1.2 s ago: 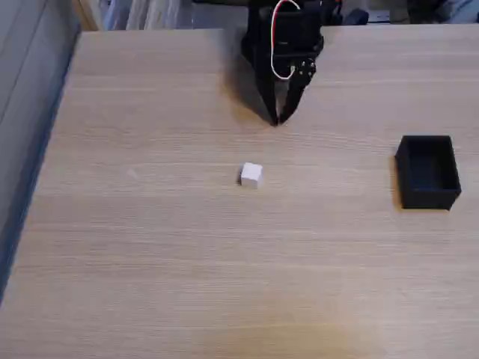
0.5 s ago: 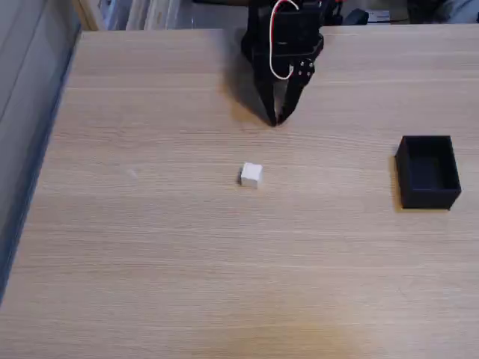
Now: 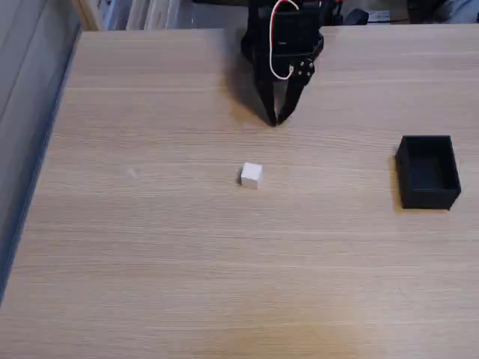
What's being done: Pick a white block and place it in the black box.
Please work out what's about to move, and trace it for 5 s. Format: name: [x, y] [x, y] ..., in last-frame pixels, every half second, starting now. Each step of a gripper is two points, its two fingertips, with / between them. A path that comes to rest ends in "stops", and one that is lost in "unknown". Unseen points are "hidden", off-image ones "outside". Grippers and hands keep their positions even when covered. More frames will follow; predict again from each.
white block: [251, 175] [251, 175] [251, 175] [251, 175] [251, 175] [248, 175] [244, 174] [244, 170] [272, 149] [351, 130] [402, 138]
gripper: [277, 122]/[277, 122] [277, 122]/[277, 122] [271, 116]/[285, 115] [258, 121]/[283, 120] [251, 139]/[281, 139] [243, 155]/[273, 159] [236, 173]/[266, 178] [233, 176]/[245, 178] [258, 153]/[271, 153] [355, 133]/[366, 129] [414, 141]/[424, 135]

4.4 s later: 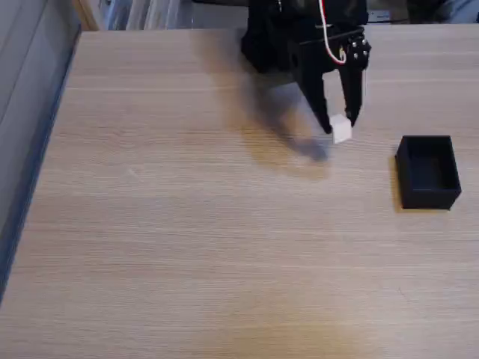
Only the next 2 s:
white block: [341, 129] [392, 136] [432, 151] [429, 185] [429, 185]
gripper: [330, 134]/[343, 131] [402, 140]/[412, 134] [431, 151]/[446, 141] [397, 141]/[403, 138] [291, 120]/[291, 120]

